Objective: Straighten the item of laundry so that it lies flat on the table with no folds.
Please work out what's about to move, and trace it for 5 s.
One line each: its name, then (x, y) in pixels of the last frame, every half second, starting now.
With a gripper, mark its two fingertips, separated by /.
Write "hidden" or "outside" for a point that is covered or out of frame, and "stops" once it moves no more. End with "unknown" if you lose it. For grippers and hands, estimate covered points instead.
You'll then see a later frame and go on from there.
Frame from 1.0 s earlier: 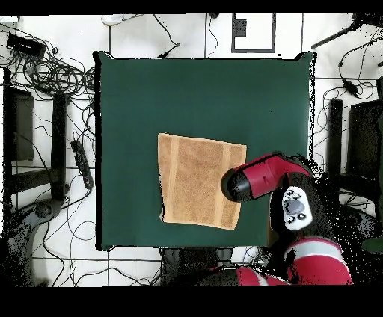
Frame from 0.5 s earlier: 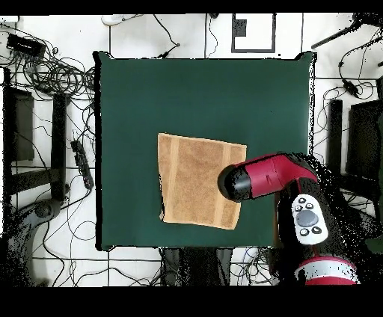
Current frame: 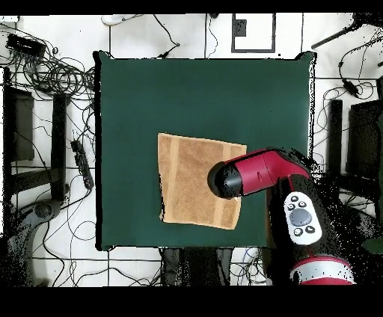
tan towel: (202, 182) (202, 182) (202, 182) (202, 182) (202, 182) (202, 182) (202, 181) (206, 179) (218, 170) (225, 165) (231, 163)
gripper: (247, 171)/(257, 179) (243, 171)/(252, 178) (235, 170)/(244, 178) (225, 167)/(234, 174) (221, 167)/(230, 173) (222, 166)/(231, 171) (224, 165)/(233, 169) (227, 162)/(237, 164) (244, 152)/(254, 153) (252, 147)/(262, 148) (259, 145)/(269, 147)

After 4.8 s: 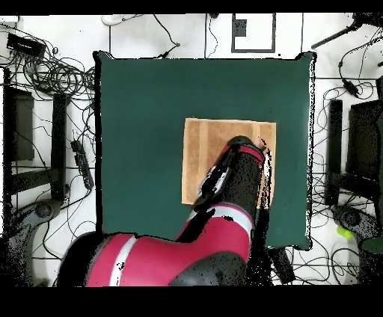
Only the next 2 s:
gripper: (254, 146)/(265, 147) (263, 149)/(274, 153) (261, 168)/(269, 176) (249, 173)/(257, 180) (243, 173)/(252, 179)

